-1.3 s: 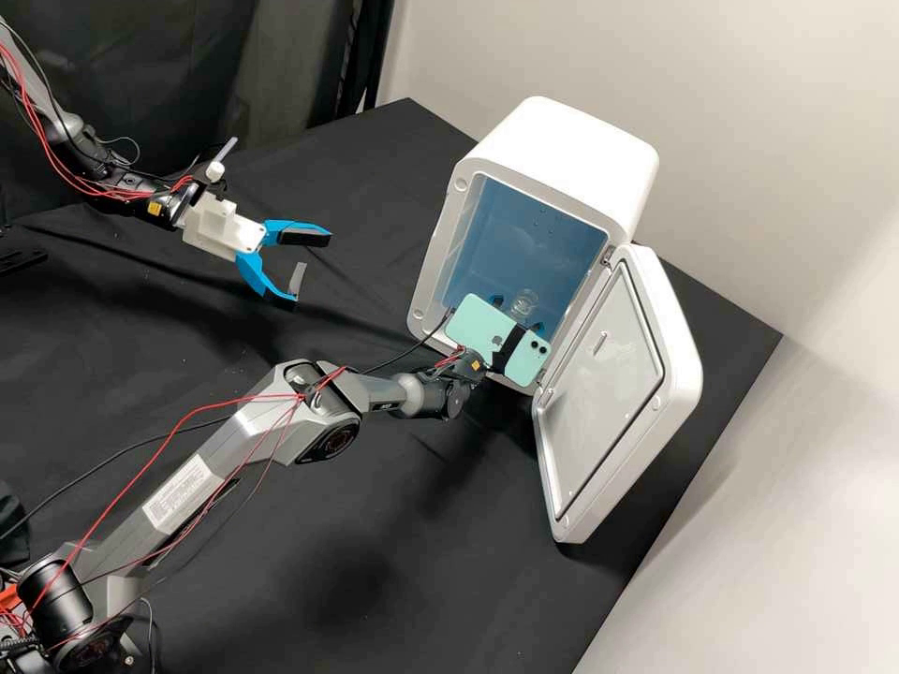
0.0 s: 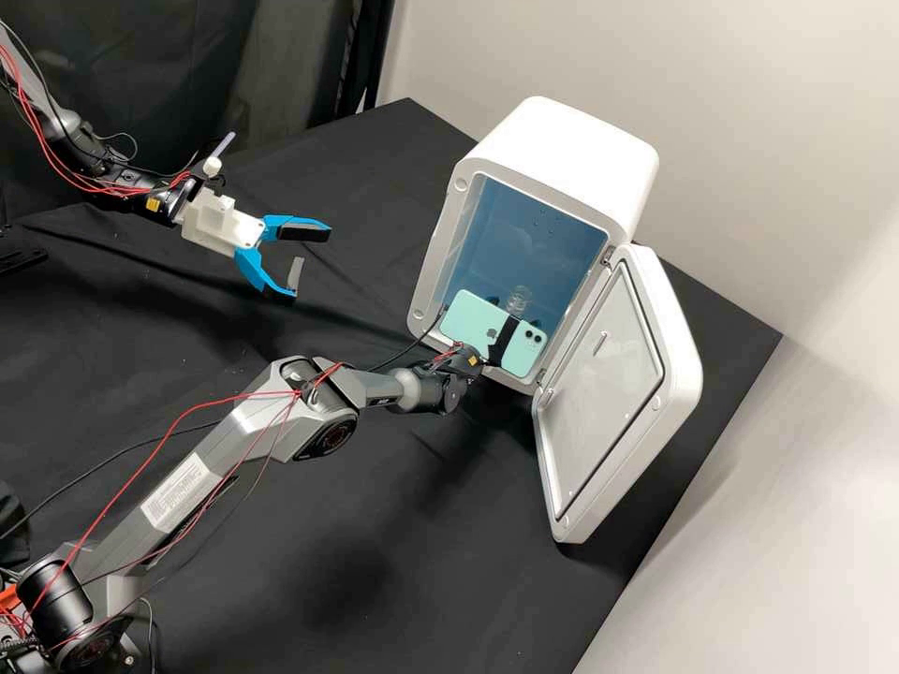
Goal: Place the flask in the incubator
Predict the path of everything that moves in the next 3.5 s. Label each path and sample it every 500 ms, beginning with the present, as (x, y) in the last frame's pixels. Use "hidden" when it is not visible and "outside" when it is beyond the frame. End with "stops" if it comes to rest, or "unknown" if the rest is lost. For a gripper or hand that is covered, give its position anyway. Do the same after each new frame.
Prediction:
robot's right gripper: (514, 323) (504, 313) (507, 316) (506, 316) (506, 316) (507, 314) (520, 302) (516, 312)

